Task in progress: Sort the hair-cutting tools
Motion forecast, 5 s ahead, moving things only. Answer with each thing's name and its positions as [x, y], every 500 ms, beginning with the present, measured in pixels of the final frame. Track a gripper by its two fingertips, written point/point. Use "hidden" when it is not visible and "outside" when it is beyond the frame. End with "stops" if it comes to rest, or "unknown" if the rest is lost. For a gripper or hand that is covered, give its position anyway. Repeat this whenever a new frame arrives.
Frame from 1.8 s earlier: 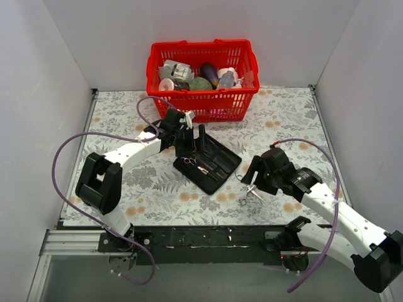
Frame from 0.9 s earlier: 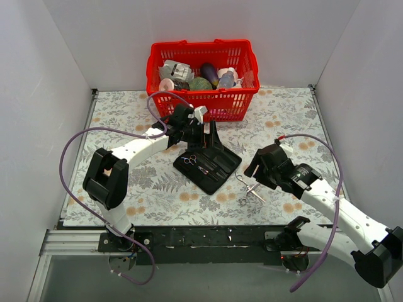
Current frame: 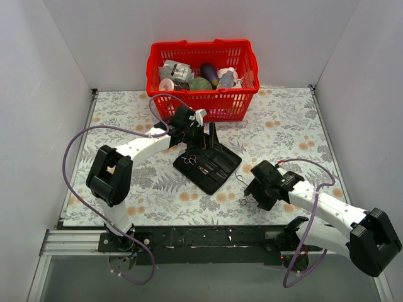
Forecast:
silver hair scissors: [249, 190] [249, 187] [251, 183] [256, 181] [260, 182] [260, 181] [249, 178] [229, 181] [223, 185] [217, 189] [215, 189]
robot's left gripper: [205, 154]/[222, 151] [205, 155]/[222, 151] [205, 155]/[222, 152] [204, 157]/[221, 154] [203, 160]/[220, 157] [203, 159]/[220, 156] [200, 158]/[217, 155] [193, 167]/[210, 162] stops
robot's right gripper: [246, 195]/[258, 205] [247, 187]/[259, 198] [253, 175]/[265, 185] [258, 176]/[264, 180] [262, 176]/[262, 176] [264, 167]/[264, 167] [243, 168]/[243, 168] [217, 170]/[217, 170] [203, 180]/[203, 180] [195, 178]/[204, 168] [213, 185]/[220, 176]

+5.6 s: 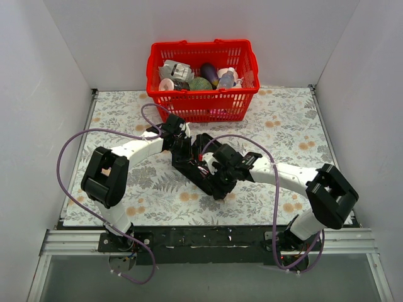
silver hair scissors: [214, 189] [214, 189] [214, 189] [215, 190] [216, 191] [216, 192] [216, 192] [218, 190] [222, 190] [223, 188] [220, 181]
robot's left gripper: [189, 168]/[207, 163] [187, 168]/[205, 163] [184, 168]/[202, 163] [185, 168]/[203, 164] [184, 168]/[202, 163] [180, 163]/[199, 158] [173, 155]/[193, 150] [174, 156]/[193, 151] [190, 158]/[206, 150] [199, 157]/[211, 149] [198, 164]/[211, 156]
robot's right gripper: [214, 198]/[220, 191] [214, 196]/[221, 186] [214, 196]/[221, 188] [217, 192]/[220, 189] [219, 198]/[221, 194] [218, 201]/[220, 198] [219, 201]/[221, 197] [218, 195]/[220, 192] [222, 194]/[224, 191] [222, 190]/[224, 187] [220, 183]/[223, 179]

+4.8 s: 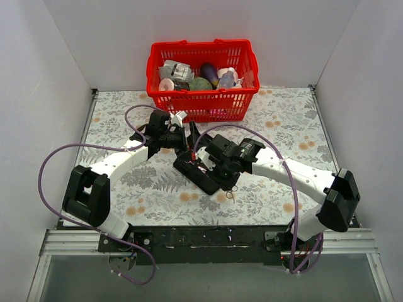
silver hair scissors: [222, 186] [218, 176] [219, 180] [219, 184] [216, 190] [216, 189] [214, 190] [212, 196] [211, 201] stops
robot's left gripper: [199, 159]/[211, 150] [199, 169]/[212, 161] [198, 171]/[211, 163] [188, 150]/[206, 144] [181, 158]/[198, 151] stops
robot's right gripper: [223, 188]/[225, 184] [219, 175]/[222, 171] [219, 172]/[221, 168] [223, 192]/[225, 189] [218, 196]/[220, 193] [219, 192]/[221, 189] [216, 193]/[218, 190] [219, 192]/[219, 192] [215, 188]/[217, 184] [205, 200]/[218, 197] [204, 205]/[219, 204]

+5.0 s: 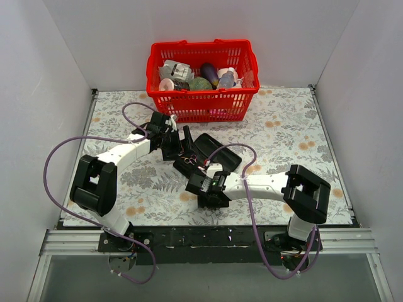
silver hair scissors: [211, 201] [211, 201] [211, 201] [215, 195] [219, 190] [222, 188] [222, 189] [221, 187] [217, 183] [213, 183] [210, 182]
robot's right gripper: [204, 205]/[220, 204] [209, 207]/[217, 208] [210, 207]/[215, 207] [213, 204]/[218, 204] [220, 182]/[224, 180] [223, 192]/[226, 189] [225, 192]/[229, 190] [224, 194]/[227, 191] [218, 187]/[222, 185] [214, 188]/[217, 186] [210, 188]/[214, 186]

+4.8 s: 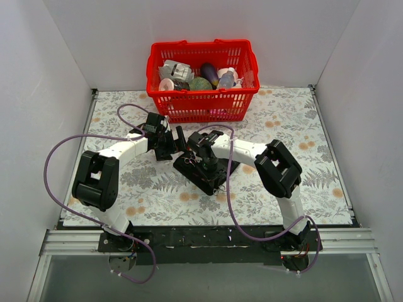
silver hair scissors: [211, 182] [207, 181] stops
robot's left gripper: [173, 159]/[191, 152] [175, 159]/[192, 151] [180, 154]/[194, 142] stops
robot's right gripper: [211, 188]/[215, 186] [210, 188]/[213, 186] [203, 185]/[206, 183] [203, 185]/[206, 183] [206, 183]/[209, 181] [210, 183]/[213, 181] [214, 185]/[218, 183] [208, 182]/[211, 180] [204, 180]/[207, 177] [202, 178]/[205, 176] [194, 181]/[206, 172]

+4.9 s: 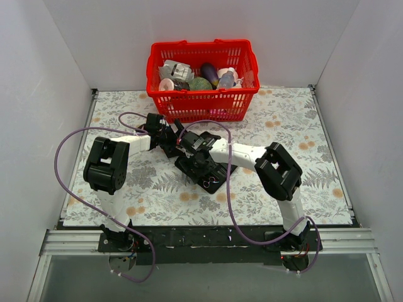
black zip tool case: [208, 163] [208, 163] [208, 163] [208, 163] [208, 163] [208, 163] [206, 164] [202, 170] [201, 173] stops
robot's left gripper: [183, 154]/[195, 141] [181, 157]/[194, 145] [173, 156]/[188, 145] [176, 178]/[190, 165] [180, 178]/[194, 166] [181, 183]/[195, 171] [183, 183]/[197, 171] [184, 183]/[199, 171] [183, 184]/[197, 173] [185, 172]/[200, 161] [185, 174]/[201, 163]
robot's right gripper: [194, 181]/[206, 173] [203, 159]/[220, 150] [239, 151]/[259, 150] [237, 150]/[250, 153] [231, 150]/[240, 153] [222, 151]/[227, 153] [211, 160]/[216, 157] [204, 171]/[210, 164] [197, 184]/[204, 177] [196, 186]/[204, 179] [202, 187]/[212, 180]

